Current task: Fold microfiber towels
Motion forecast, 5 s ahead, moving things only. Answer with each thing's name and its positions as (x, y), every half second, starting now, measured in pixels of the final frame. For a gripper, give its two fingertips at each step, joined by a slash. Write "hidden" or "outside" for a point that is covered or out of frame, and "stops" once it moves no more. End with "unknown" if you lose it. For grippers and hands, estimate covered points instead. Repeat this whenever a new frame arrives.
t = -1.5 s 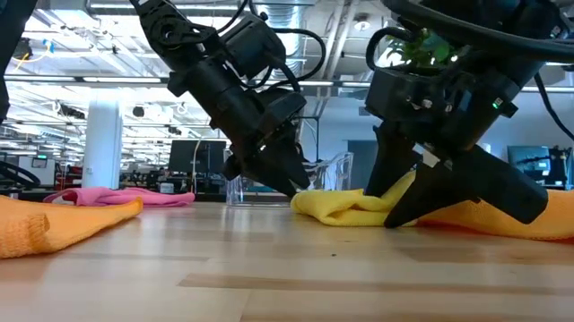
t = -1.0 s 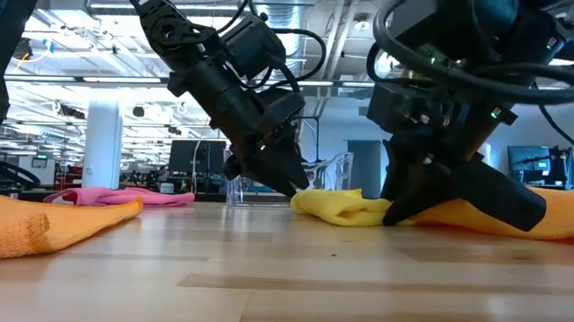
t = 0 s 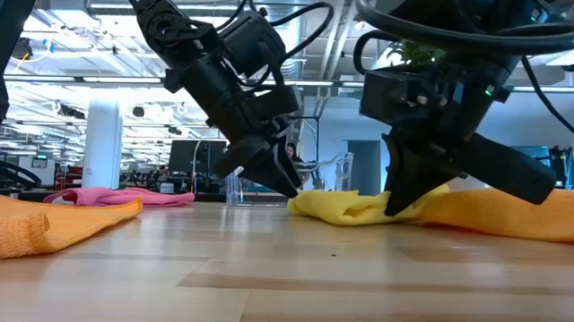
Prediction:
yellow microfiber towel: (366, 206) (368, 205) (370, 204) (372, 204) (370, 201) (360, 187) (335, 158) (314, 122) (296, 110) (282, 131) (283, 157)
robot's left gripper: (300, 186)/(296, 196) (303, 202)/(296, 216) (303, 198)/(297, 213) (304, 198)/(298, 212) (302, 207)/(301, 208) (282, 197)/(282, 197) (267, 144)/(267, 144) (263, 103)/(263, 103) (252, 89)/(252, 89) (241, 108)/(241, 108) (242, 141)/(242, 141)
robot's right gripper: (388, 212)/(387, 211) (383, 208)/(382, 207) (384, 209)/(383, 208) (383, 208)/(382, 207) (383, 208)/(382, 207) (374, 175)/(373, 175) (355, 135)/(355, 135) (332, 86)/(332, 86) (320, 86)/(320, 86) (308, 121)/(308, 121) (310, 139)/(310, 139)

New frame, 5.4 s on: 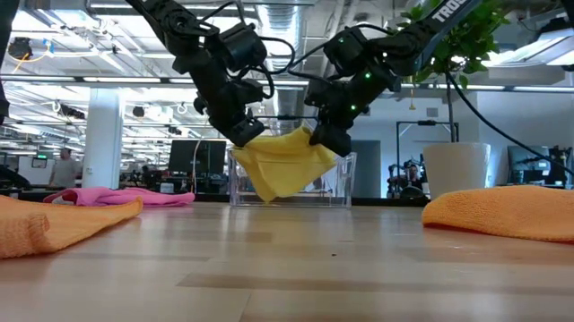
yellow microfiber towel: (283, 164) (284, 165) (283, 168) (283, 172) (285, 173) (288, 175) (288, 178) (288, 180) (289, 183) stops
robot's left gripper: (240, 147)/(240, 147) (243, 149)/(243, 149) (243, 150)/(243, 150) (244, 150)/(244, 150) (248, 153)/(248, 153) (247, 156)/(248, 156) (244, 154)/(250, 158) (248, 148)/(255, 152) (262, 135)/(268, 135) (274, 137)/(277, 138) (281, 141)/(284, 143)
robot's right gripper: (311, 145)/(311, 144) (312, 146)/(312, 144) (309, 147)/(309, 140) (309, 153)/(307, 143) (312, 152)/(312, 152) (318, 157)/(317, 155) (319, 161)/(316, 151) (318, 161)/(316, 145) (317, 159)/(316, 145) (318, 157)/(318, 143) (317, 115)/(320, 104)

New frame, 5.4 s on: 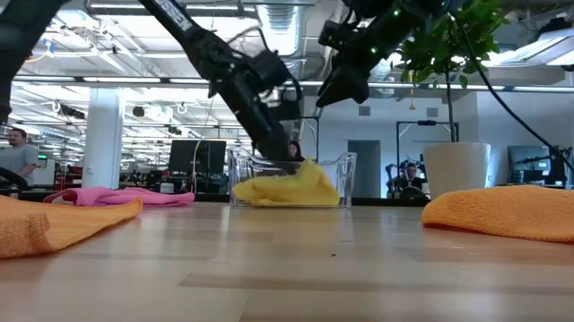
orange microfiber towel: (508, 214) (508, 214) (508, 214) (508, 214) (508, 214) (507, 214) (506, 214) (453, 208) (387, 195) (370, 195) (368, 195)
robot's left gripper: (292, 170)/(295, 173) (299, 170)/(302, 172) (292, 148)/(291, 145) (331, 122)/(325, 115) (419, 168)/(425, 170) (431, 206)/(444, 208) (427, 228)/(432, 229) (357, 163)/(357, 163) (300, 124)/(300, 124) (283, 126)/(283, 126) (283, 126)/(283, 126)
robot's right gripper: (318, 107)/(319, 96) (319, 108)/(321, 97) (356, 78)/(355, 72) (431, 64)/(419, 69) (475, 28)/(453, 44) (491, 16)/(464, 36) (492, 18)/(465, 37) (494, 22)/(467, 40) (462, 64)/(445, 74) (452, 146)/(461, 148) (481, 191)/(495, 189)

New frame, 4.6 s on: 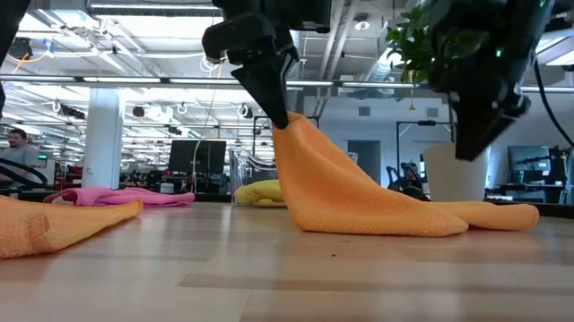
orange microfiber towel: (368, 195) (368, 195) (368, 195) (368, 195) (355, 196) (342, 196) (329, 197) (329, 197) (329, 197) (331, 195) (342, 188)
robot's left gripper: (283, 126)/(283, 126) (283, 126)/(283, 126) (283, 126)/(283, 126) (284, 126)/(284, 126) (283, 127)/(282, 127) (266, 131)/(266, 131) (250, 133)/(250, 133) (250, 132)/(250, 133) (250, 133)/(250, 133) (250, 133)/(250, 133) (243, 135)/(243, 135)
robot's right gripper: (459, 160)/(470, 161) (481, 196)/(495, 195) (487, 208)/(502, 206) (489, 223)/(496, 220) (481, 215)/(483, 215) (472, 203)/(473, 203) (450, 152)/(451, 153) (460, 187)/(466, 188) (462, 218)/(471, 215) (456, 219)/(457, 218) (429, 154)/(429, 154)

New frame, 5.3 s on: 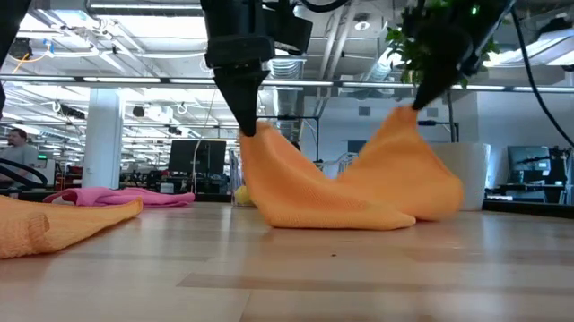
orange microfiber towel: (353, 182) (370, 179) (376, 178) (397, 167) (422, 161) (428, 160) stops
robot's left gripper: (248, 134)/(249, 134) (265, 133)/(266, 134) (297, 125)/(300, 127) (330, 121)/(332, 117) (339, 117)/(338, 111) (330, 170)/(329, 166) (271, 183)/(269, 178) (254, 214)/(254, 208) (259, 204)/(255, 204) (267, 198)/(260, 203) (290, 211)/(282, 220)
robot's right gripper: (415, 108)/(415, 108) (408, 79)/(408, 79) (410, 73)/(410, 73) (467, 53)/(466, 52) (506, 32)/(505, 32) (511, 28)/(510, 28) (499, 31)/(498, 31) (497, 27)/(496, 26) (497, 27)/(496, 27) (497, 27)/(496, 27) (495, 22)/(494, 21)

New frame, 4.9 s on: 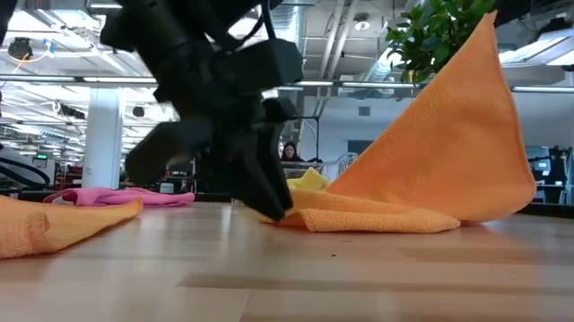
orange microfiber towel: (429, 158) (430, 158) (430, 157) (412, 148) (395, 139) (346, 156) (282, 140) (267, 150) (236, 177) (231, 184) (233, 185)
robot's left gripper: (289, 208)/(282, 217) (297, 218)/(290, 228) (295, 217)/(295, 218) (291, 103)/(291, 103) (240, 48)/(240, 48) (159, 46)/(159, 46) (109, 61)/(109, 61) (97, 66)/(97, 66) (97, 66)/(97, 66) (121, 74)/(121, 74) (120, 75)/(120, 75)
robot's right gripper: (495, 22)/(494, 22) (495, 21)/(493, 21) (493, 19)/(492, 19) outside (445, 12)/(444, 11) (435, 66)/(435, 66) (423, 92)/(423, 91) (414, 106)/(414, 105) (407, 119)/(409, 113) (424, 87)/(414, 108) (428, 187)/(417, 198)

